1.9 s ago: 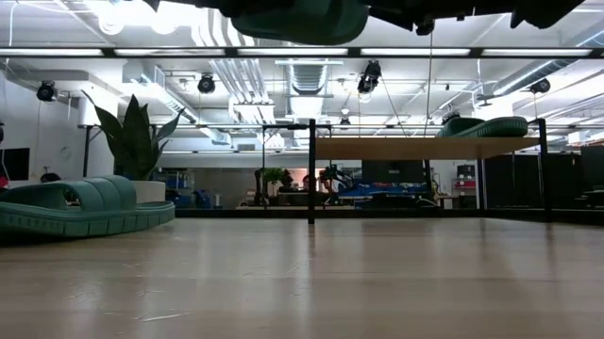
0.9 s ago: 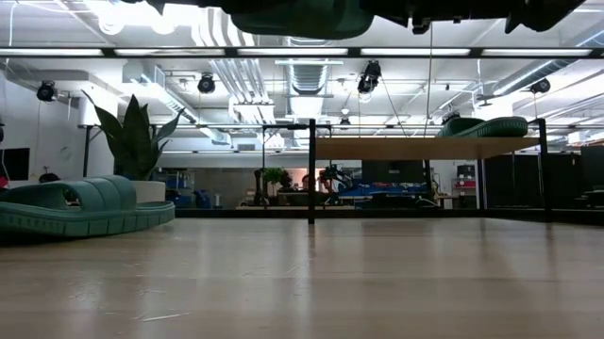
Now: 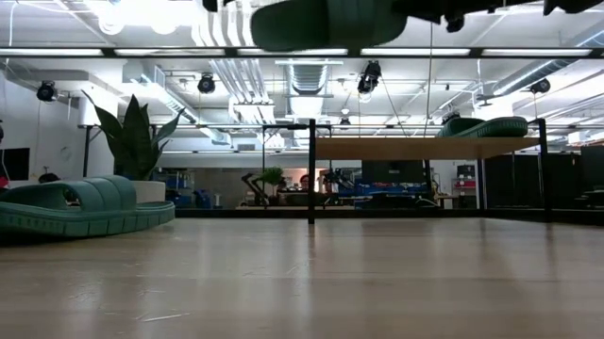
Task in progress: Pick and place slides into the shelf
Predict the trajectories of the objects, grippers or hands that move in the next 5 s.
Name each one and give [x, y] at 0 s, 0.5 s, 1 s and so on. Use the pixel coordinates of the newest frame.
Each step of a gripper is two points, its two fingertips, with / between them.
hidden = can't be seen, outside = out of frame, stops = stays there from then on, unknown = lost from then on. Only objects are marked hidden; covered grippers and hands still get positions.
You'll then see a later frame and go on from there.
green slide sandal: [328, 23] [366, 10] [373, 10] [377, 6] [379, 2] [372, 1] [367, 2] [362, 3] [359, 2] [350, 11] [339, 21]
robot's left gripper: outside outside/[277, 15] outside/[292, 7] outside/[294, 16] outside outside outside outside outside [296, 6]/[296, 12] [292, 28]/[292, 33]
robot's right gripper: [394, 5]/[395, 5] outside outside outside outside outside outside outside outside outside outside

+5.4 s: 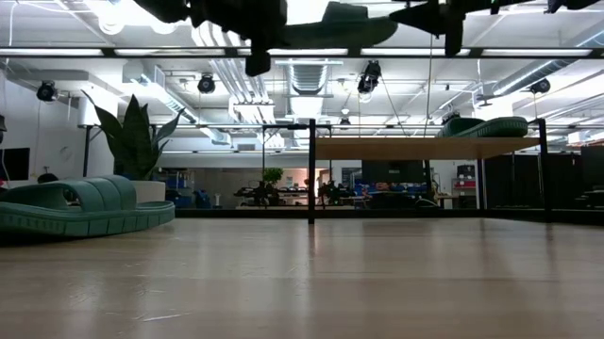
green slide sandal: [330, 30] [331, 35] [333, 38] [335, 36] [338, 33] [339, 32] [344, 30] [344, 19] [353, 7] [353, 9] [340, 23]
robot's left gripper: [286, 38]/[286, 43] [285, 42]/[285, 46] [287, 48]/[287, 52] [291, 46]/[291, 50] [293, 44]/[292, 49] [293, 44]/[292, 49] [291, 35]/[291, 52] outside/[263, 10] outside outside outside
robot's right gripper: [390, 15]/outside [385, 25]/[387, 6] [386, 22]/[388, 4] [389, 27]/[391, 9] [389, 28]/[391, 10] [390, 23]/[390, 20] [390, 22]/[390, 19] [399, 2]/outside outside [413, 16]/[413, 14] [406, 30]/[406, 29]

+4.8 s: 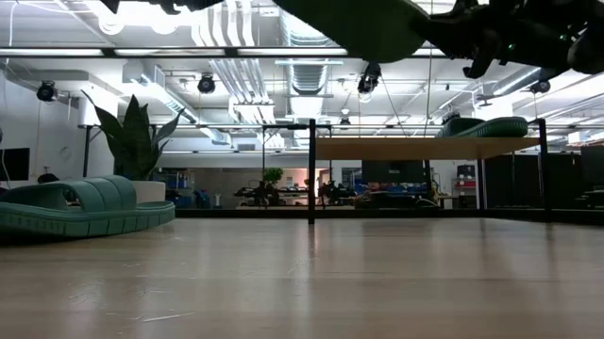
green slide sandal: [346, 15] [330, 38] [324, 38] [323, 38] [322, 37] [302, 32] [285, 38] [287, 40] [300, 41] [312, 49] [313, 60]
robot's left gripper: outside outside/[244, 1] [265, 13]/[252, 17] [270, 17]/[260, 21] [281, 36]/[279, 38] [265, 29]/[264, 31] [254, 28]/[254, 30] [262, 43]/[262, 47] [281, 45]/[282, 50] [293, 58]/[293, 63] [292, 66]/[292, 72]
robot's right gripper: [410, 22]/[410, 21] [397, 47]/[397, 46] [390, 51]/[390, 50] [391, 48]/[390, 47] [391, 49]/[390, 48] [390, 48]/[390, 45] [390, 49]/[390, 47] [398, 33]/[398, 34] [403, 27]/[406, 31] outside/[395, 4] [349, 22]/[354, 21]

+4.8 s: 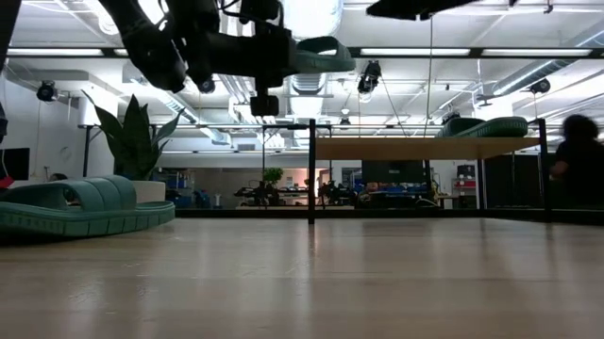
green slide sandal: [315, 57] [312, 63] [308, 70] [305, 75] [308, 74] [313, 64] [320, 49] [327, 33] [335, 17] stops
robot's left gripper: [294, 62]/[294, 68] [290, 72]/[290, 77] [286, 76]/[285, 81] [289, 71]/[289, 77] [290, 70]/[289, 75] [290, 58]/[291, 81] [276, 59]/[279, 81] [266, 30]/[269, 49] [280, 36]/[284, 56] [294, 35]/[298, 54] [298, 37]/[299, 42]
robot's right gripper: [367, 12]/[373, 13] [326, 30]/[331, 25] [317, 57]/[319, 45] [322, 64]/[325, 53] [323, 60]/[323, 59] [324, 59]/[324, 59] [332, 38]/[332, 38] [332, 29]/[332, 29] [340, 6]/[340, 6] [336, 2]/[336, 2] [335, 4]/[335, 4]

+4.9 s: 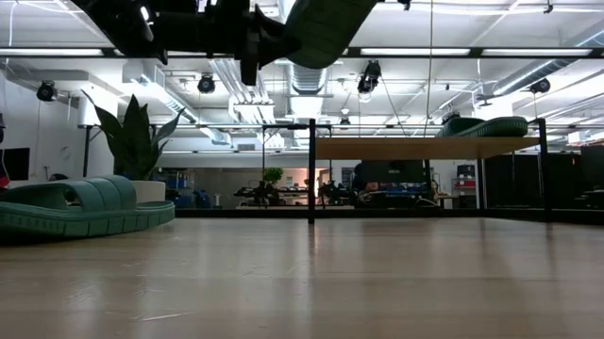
green slide sandal: [332, 14] [336, 17] [340, 19] [340, 25] [345, 19] [357, 20] [365, 24] [362, 20] [367, 25] [371, 33] [371, 53]
robot's left gripper: [297, 34]/[299, 43] [297, 37]/[298, 40] [293, 47]/[294, 50] [294, 52]/[295, 55] [297, 51]/[298, 54] [303, 49]/[304, 52] [312, 55]/[312, 58] [312, 44]/[312, 46] [309, 40]/[312, 53] [284, 57]/[289, 74] [238, 29]/[242, 31]
robot's right gripper: [335, 4]/[335, 4] outside outside [338, 6]/outside outside outside [351, 10]/[342, 9] [352, 22]/[344, 20] [348, 24]/[348, 24] [360, 43]/[360, 43] [364, 54]/[364, 54]

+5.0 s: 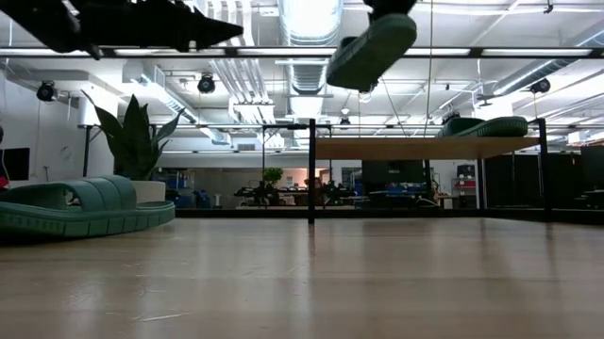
green slide sandal: [371, 53] [404, 96] [413, 118] [418, 121] [422, 124] stops
robot's left gripper: [238, 29]/[242, 31] [230, 32]/[232, 33] [237, 38]/[240, 39] [237, 37]/[240, 39] [237, 39]/[240, 41] [237, 39]/[240, 41] [237, 39]/[240, 41] [237, 41]/[239, 43] [236, 45]/[239, 47] stops
robot's right gripper: [364, 54]/[364, 54] [397, 91]/[397, 91] [407, 114]/[407, 114] [409, 118]/[409, 118] [410, 118]/[410, 118] [412, 118]/[411, 113] [428, 108]/[428, 104] [405, 112]/[403, 107] [403, 126]/[399, 118] [399, 122]/[398, 121] [409, 117]/[409, 117]

